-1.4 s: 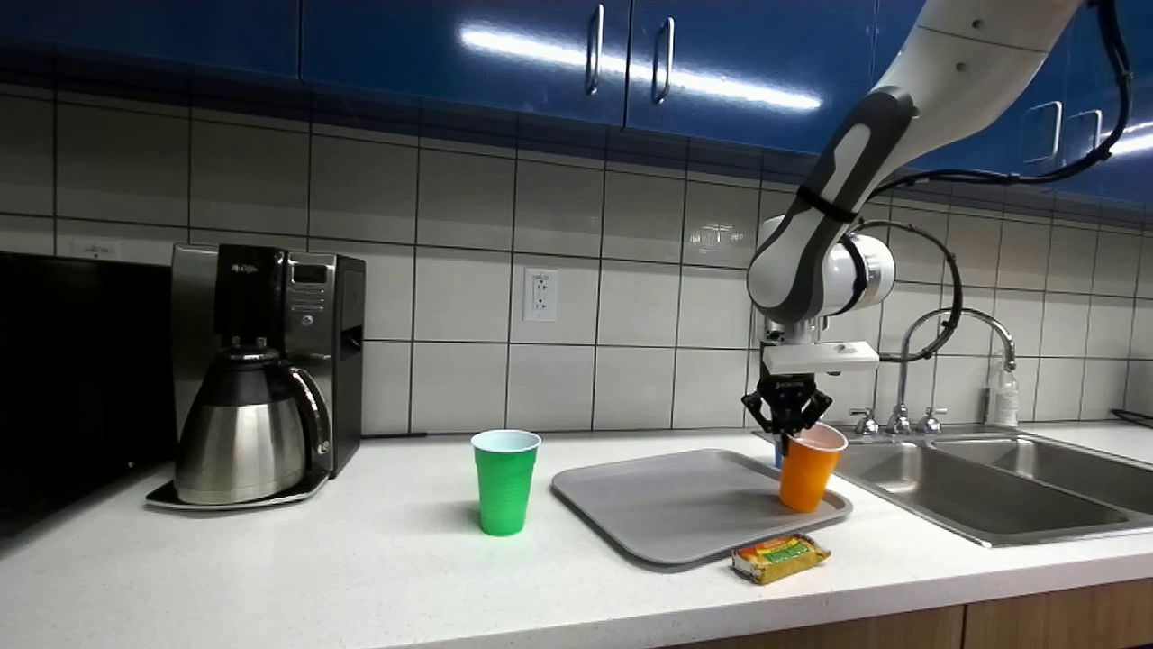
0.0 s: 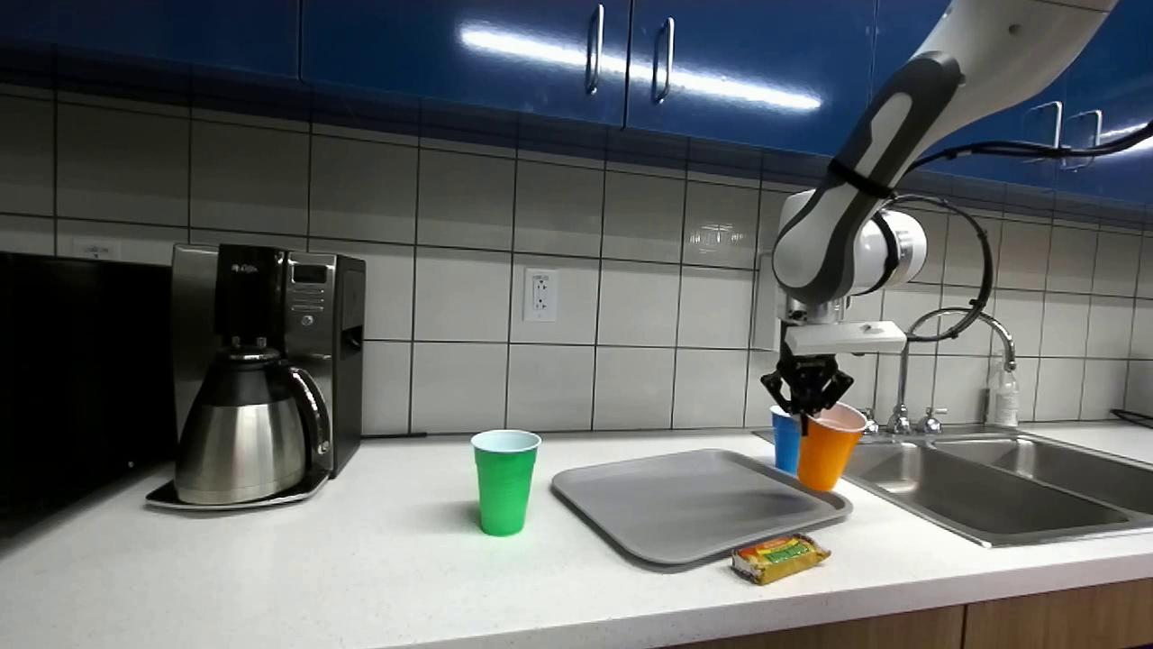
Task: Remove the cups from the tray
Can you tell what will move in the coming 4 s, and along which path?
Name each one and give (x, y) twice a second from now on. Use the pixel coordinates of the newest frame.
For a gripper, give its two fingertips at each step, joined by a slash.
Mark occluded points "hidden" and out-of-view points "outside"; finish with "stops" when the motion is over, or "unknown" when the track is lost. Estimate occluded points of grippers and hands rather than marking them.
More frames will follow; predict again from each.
orange plastic cup: (829, 445) (861, 448) (890, 452) (909, 458) (914, 464) (910, 479) (902, 484) stops
gripper: (805, 433)/(803, 433) (835, 437)/(832, 437) (861, 440)/(859, 440) (882, 445)/(879, 445) (886, 451)/(883, 452) (887, 465)/(884, 466) (901, 468)/(865, 472) (910, 458)/(849, 464) (900, 447)/(840, 452)

